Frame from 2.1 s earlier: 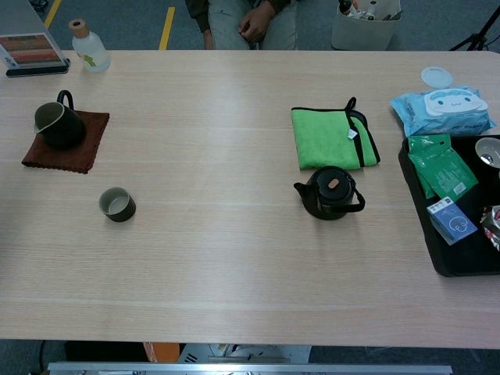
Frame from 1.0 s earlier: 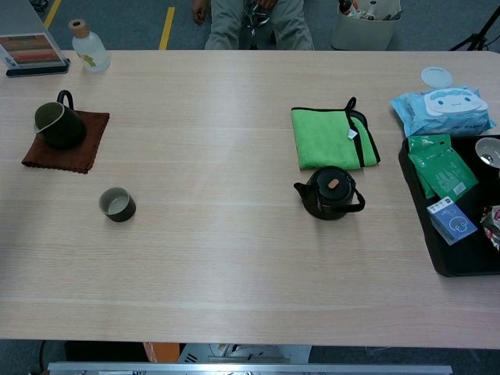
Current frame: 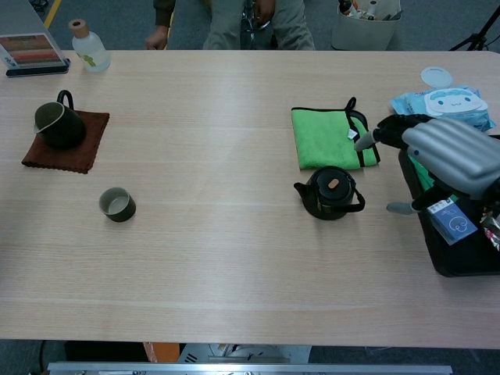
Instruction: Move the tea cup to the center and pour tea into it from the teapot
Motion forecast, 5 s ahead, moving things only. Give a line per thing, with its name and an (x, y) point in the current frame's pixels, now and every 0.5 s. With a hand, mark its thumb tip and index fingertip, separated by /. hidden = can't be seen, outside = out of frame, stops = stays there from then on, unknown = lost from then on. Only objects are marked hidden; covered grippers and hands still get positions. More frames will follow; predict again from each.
black teapot: (330, 194) (330, 194) (330, 194) (330, 194) (330, 194) (329, 194) (329, 197) (332, 201) (339, 207) (346, 213) (347, 213)
right robot hand: (388, 207)/(356, 148) (358, 214)/(326, 162) (348, 222)/(315, 173) (359, 230)/(325, 180) (359, 241)/(334, 202) (356, 246)/(332, 205) (357, 251)/(334, 210) (365, 255)/(343, 215) (371, 259)/(350, 224) (373, 264)/(353, 233) (380, 270)/(359, 235)

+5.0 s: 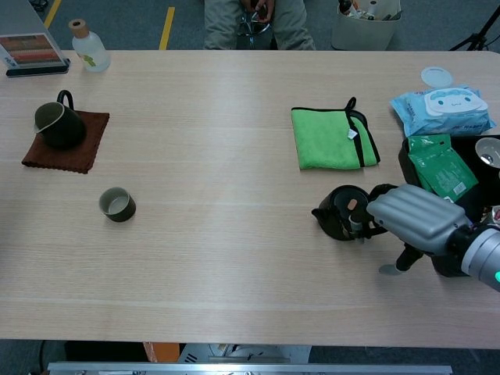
black teapot: (347, 213) (348, 219) (350, 222) (355, 226) (361, 218) (366, 187) (372, 166) (379, 156) (391, 145) (406, 133) (422, 123)
right robot hand: (380, 270)/(359, 235) (380, 271)/(365, 240) (369, 258)/(367, 234) (359, 245)/(374, 225) (358, 227)/(382, 203) (363, 192)/(394, 167) (360, 160)/(408, 140) (370, 126)/(415, 123) (384, 105)/(425, 110) (395, 97)/(439, 98) (412, 88)/(457, 88)

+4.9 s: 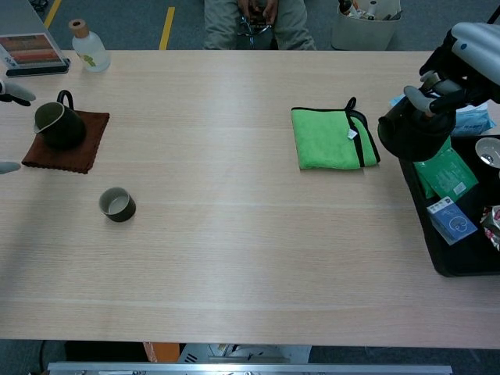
black teapot: (417, 124) (436, 118) (443, 122) (447, 125) (453, 126) (457, 126) stops
small dark tea cup: (117, 205) (117, 205) (117, 205) (117, 205) (117, 205) (118, 204) (120, 201) (127, 193) (149, 185) (183, 181) (203, 181)
left robot hand: (19, 166)/(34, 98) (60, 190)/(88, 126) (75, 209)/(103, 158) (92, 220)/(117, 177) (103, 220)/(126, 182) (108, 219)/(128, 186) (112, 216)/(130, 185) (119, 208)/(137, 178) (142, 200)/(160, 170) (176, 196)/(194, 166) (196, 195)/(213, 166)
right robot hand: (406, 90)/(452, 89) (426, 84)/(473, 84) (432, 88)/(480, 88) (436, 91)/(485, 91) (443, 91)/(491, 91) (448, 90)/(495, 91) stops

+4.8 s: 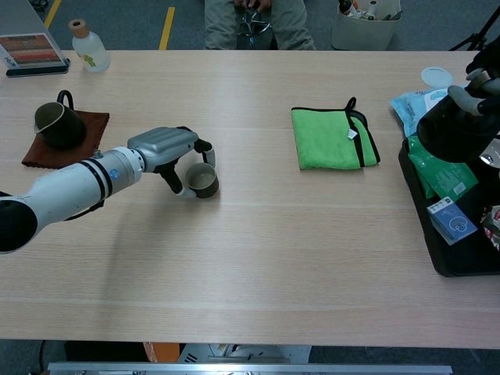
black teapot: (459, 124) (460, 126) (456, 124) (428, 123) (372, 130) (320, 137) (287, 138) (261, 141) (243, 140) (230, 137) (227, 136)
left robot hand: (195, 195)/(212, 166) (198, 195)/(214, 166) (195, 186)/(217, 146) (154, 155)/(175, 102) (88, 137)/(104, 71) (50, 138)/(62, 64) (45, 142)/(57, 65) (41, 143)/(51, 63) (33, 142)/(41, 61) (26, 142)/(32, 60) (24, 143)/(29, 60)
right robot hand: (449, 89)/(497, 88) (452, 91)/(498, 91) (446, 90)/(493, 89) (412, 93)/(459, 89) (352, 104)/(392, 98) (296, 115)/(329, 108) (260, 118)/(288, 111) (231, 124)/(254, 116) (209, 127)/(228, 118) (194, 129)/(209, 119) (193, 133)/(206, 122)

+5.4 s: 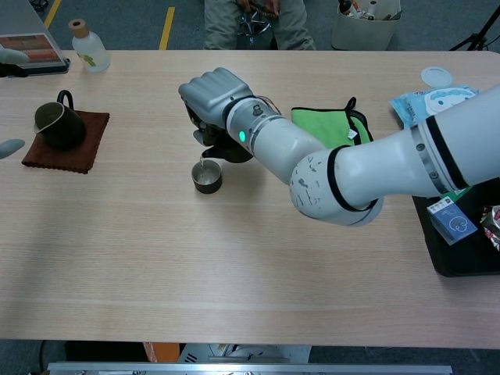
black teapot: (227, 135) (229, 134) (231, 134) (234, 136) (236, 142) (251, 141) (287, 151) (326, 168) (349, 183) (352, 192) (353, 194)
left robot hand: (23, 142)/(28, 59) (25, 142)/(29, 60) (24, 143)/(29, 60) (23, 142)/(28, 59) (24, 141)/(28, 58) (27, 142)/(33, 60) (39, 146)/(47, 67) (46, 148)/(56, 71) (47, 153)/(58, 77) (50, 155)/(60, 80) (53, 156)/(63, 82)
right robot hand: (195, 133)/(206, 122) (197, 132)/(208, 121) (200, 132)/(211, 121) (203, 135)/(214, 124) (203, 135)/(218, 126) (220, 125)/(242, 117) (261, 132)/(289, 124) (304, 150)/(337, 145) (329, 168)/(362, 165) (334, 179)/(365, 175) (335, 182)/(366, 178)

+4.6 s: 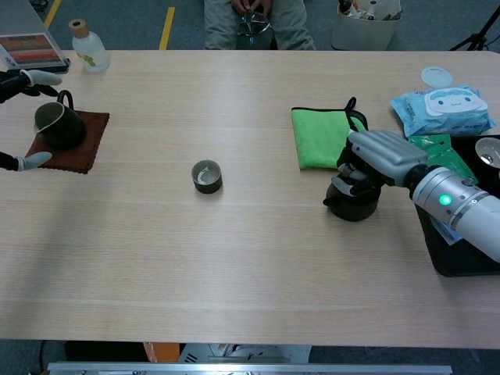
left robot hand: (51, 155)/(61, 80) (53, 156)/(64, 83) (56, 158)/(67, 84) (59, 158)/(71, 85) (60, 158)/(72, 85) (62, 157)/(74, 85) (62, 157)/(75, 85) (60, 157)/(72, 84) (57, 155)/(69, 82) (53, 148)/(64, 73) (48, 140)/(57, 63)
right robot hand: (334, 180)/(365, 177) (335, 182)/(366, 179) (336, 184)/(367, 181) (337, 185)/(369, 182) (340, 188)/(370, 183) (342, 189)/(372, 184) (344, 199)/(368, 186) (346, 204)/(360, 186) (350, 192)/(342, 153) (374, 164)/(354, 97) (407, 137)/(393, 60)

